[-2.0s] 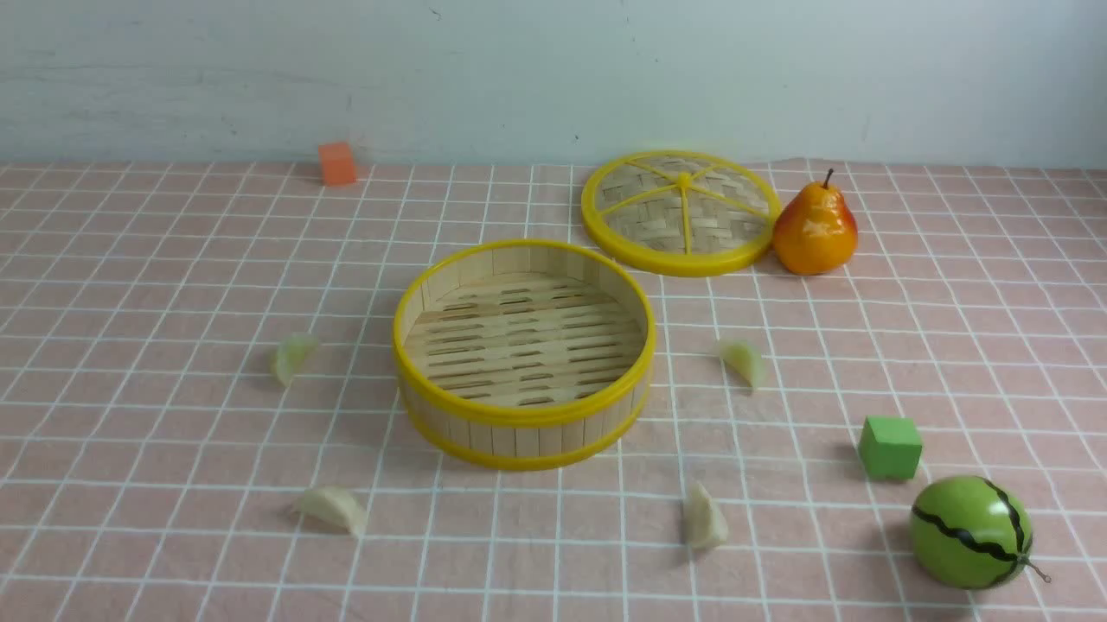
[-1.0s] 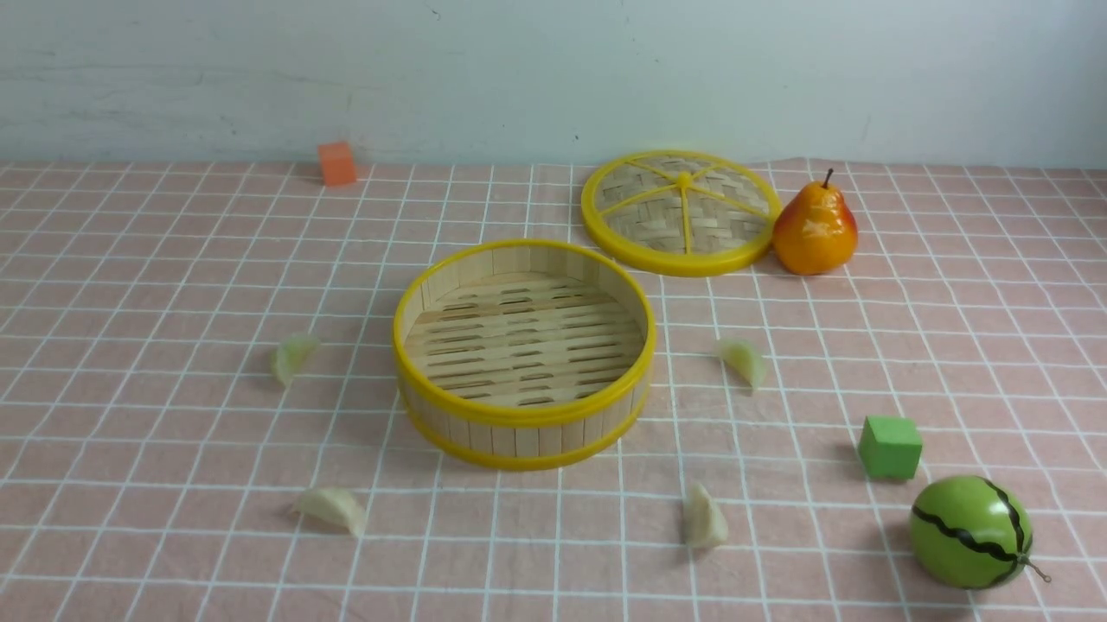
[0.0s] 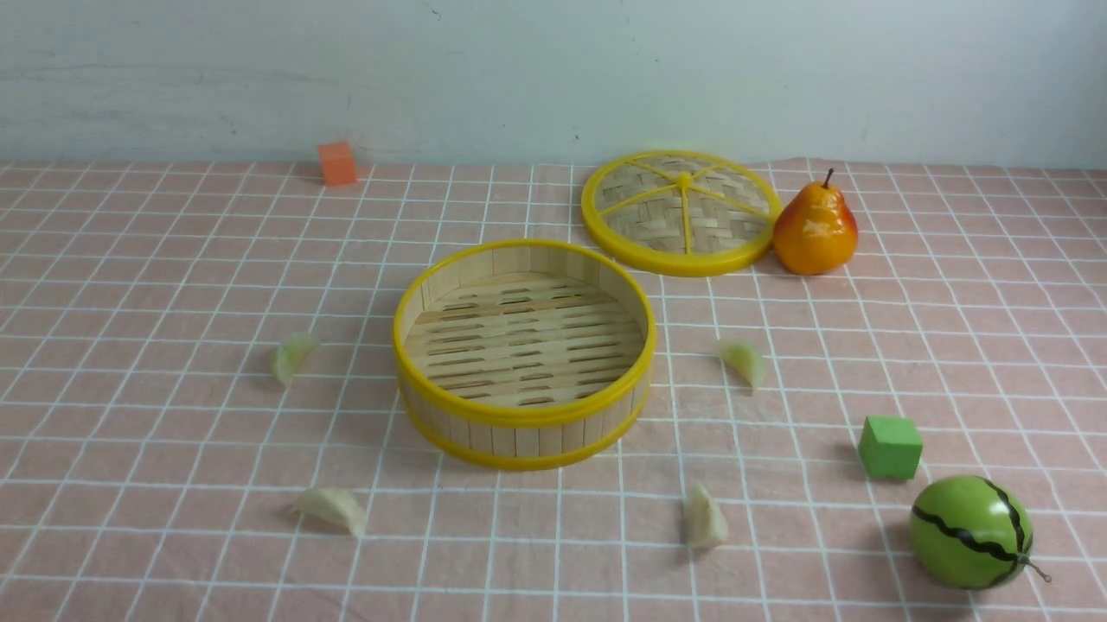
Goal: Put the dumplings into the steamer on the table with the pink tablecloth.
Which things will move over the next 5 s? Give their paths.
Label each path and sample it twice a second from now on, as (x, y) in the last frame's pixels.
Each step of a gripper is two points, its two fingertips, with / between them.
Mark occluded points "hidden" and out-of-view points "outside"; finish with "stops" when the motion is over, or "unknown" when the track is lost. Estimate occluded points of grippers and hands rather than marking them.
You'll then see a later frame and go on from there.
pale green dumpling: (292, 358) (292, 358) (292, 358) (292, 358) (290, 360) (324, 359) (417, 351) (474, 344) (478, 340) stops
pale green dumpling: (744, 361) (744, 361) (744, 361) (744, 361) (744, 361) (744, 361) (744, 361) (744, 362) (746, 364) (724, 347) (615, 282)
robot's left gripper: outside outside outside (192, 314)/(192, 314) (261, 326)/(315, 329) (278, 347)/(301, 348) (460, 311)/(483, 313) (446, 312)/(507, 314) (302, 292)/(352, 295) (224, 449)/(265, 451) (264, 445)/(306, 439)
robot's right gripper: outside outside outside (1013, 529)/(1015, 528) (966, 543)/(969, 542) (961, 541)/(964, 539) (933, 549)/(936, 548) (877, 568)/(886, 564) (750, 346)/(795, 328) (729, 362)/(747, 354) (558, 265)/(579, 256)

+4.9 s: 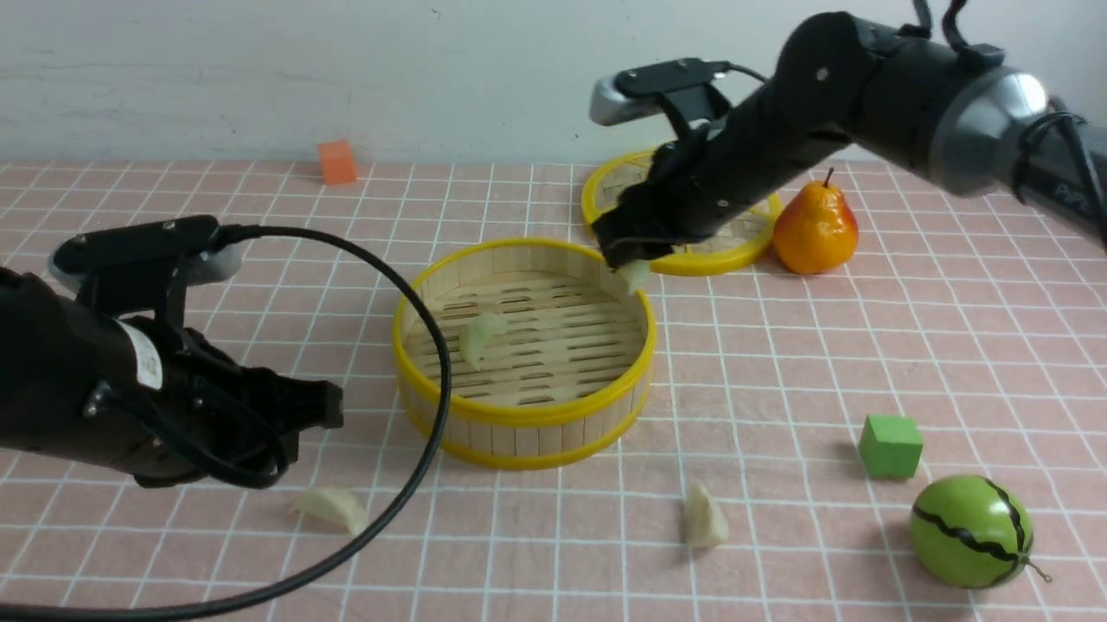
pale green dumpling: (633, 271) (543, 325) stops
white dumpling: (332, 508) (332, 508) hidden hidden hidden hidden (496, 381) stops
white dumpling: (704, 518) (704, 518) (704, 518) (704, 518) (704, 518) (704, 518) (704, 518) (704, 518) (722, 542) (603, 407) (561, 371)
robot's left gripper: (250, 447)/(292, 443) (286, 502)/(335, 494) (311, 527)/(373, 512) (348, 504)/(382, 496) (319, 466)/(350, 463) (466, 346)/(493, 347) (476, 389)/(515, 392) (388, 238)/(463, 241) (186, 289)/(240, 293) outside outside/(39, 619)
robot's right gripper: (605, 258)/(626, 250) (523, 322)/(558, 303) (554, 266)/(603, 238) (692, 190)/(745, 163) (737, 210)/(789, 178) (743, 194)/(798, 164) (751, 221)/(808, 193) (688, 460)/(739, 441) (689, 541)/(719, 526) (583, 346)/(611, 331) (519, 356)/(570, 327)

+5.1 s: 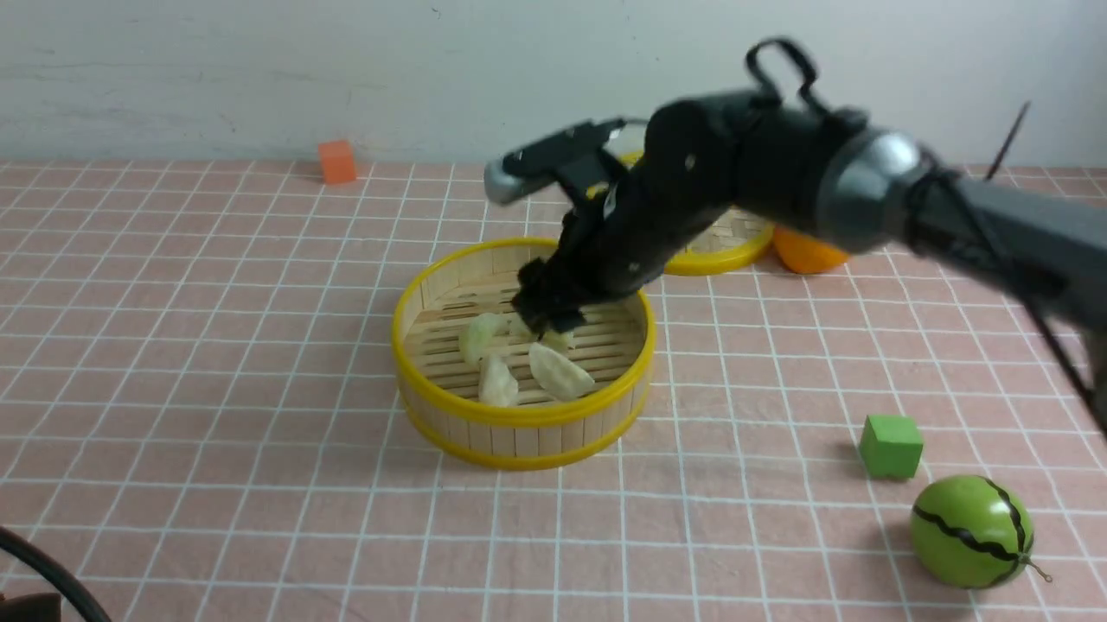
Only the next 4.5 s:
robot's left gripper: outside/(39, 619) outside/(39, 618) outside/(40, 617) outside/(40, 617) outside/(39, 617) outside/(39, 617) outside outside stops
robot's right gripper: (533, 313)/(587, 281) (828, 153)/(828, 153) outside outside outside outside stops

